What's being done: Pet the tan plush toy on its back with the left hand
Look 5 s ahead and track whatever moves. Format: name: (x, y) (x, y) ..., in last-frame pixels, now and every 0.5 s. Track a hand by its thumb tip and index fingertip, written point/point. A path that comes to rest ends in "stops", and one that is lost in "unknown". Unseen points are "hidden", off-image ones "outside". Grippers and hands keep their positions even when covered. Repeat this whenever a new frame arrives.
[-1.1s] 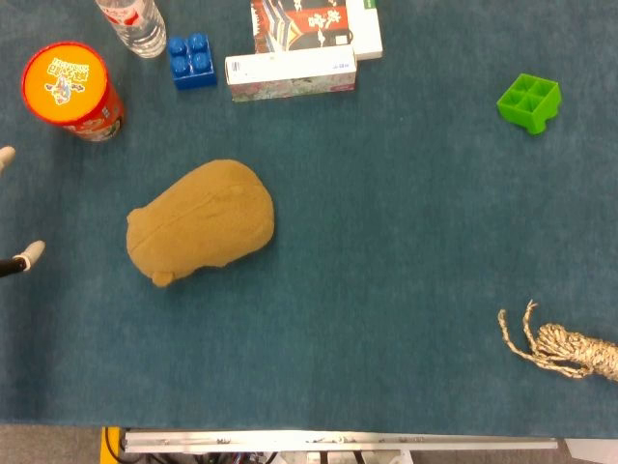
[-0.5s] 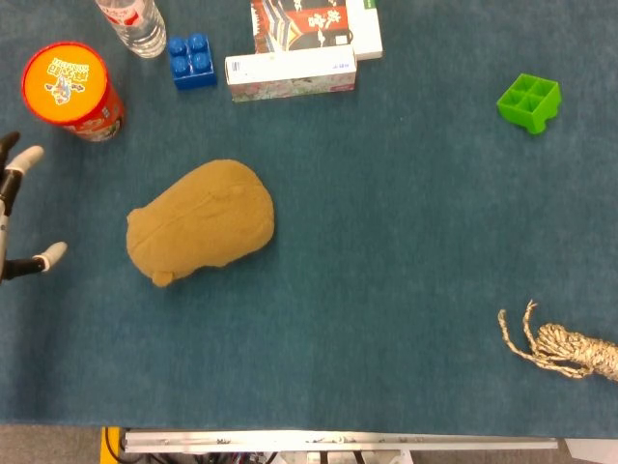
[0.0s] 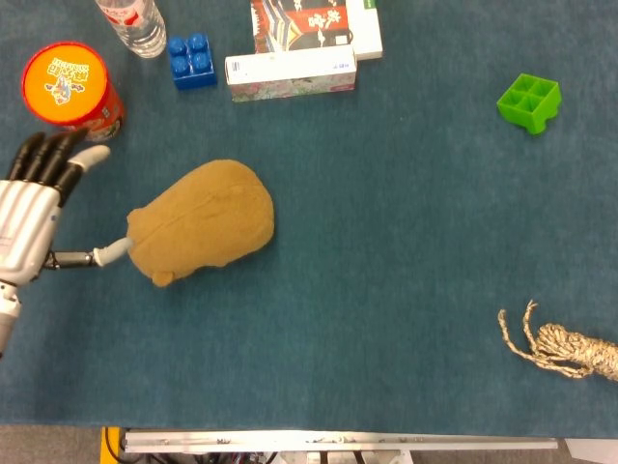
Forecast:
five-fingered robot hand: (128, 242)/(107, 151) (198, 247)/(206, 171) (245, 237)/(256, 174) (271, 240)/(279, 180) (275, 245)/(280, 185) (273, 246)/(276, 186) (281, 241)/(282, 184) (279, 245)/(278, 187) (281, 254)/(281, 195) (292, 256)/(293, 197) (275, 233)/(269, 178)

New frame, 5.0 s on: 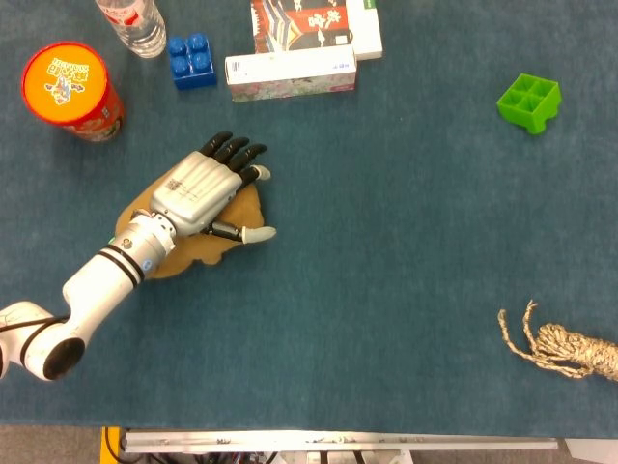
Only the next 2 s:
five-fingered robot hand: (274, 231)/(268, 176) (282, 257)/(280, 199) (268, 232)/(264, 171) (187, 209)/(178, 134) (66, 208)/(34, 133)

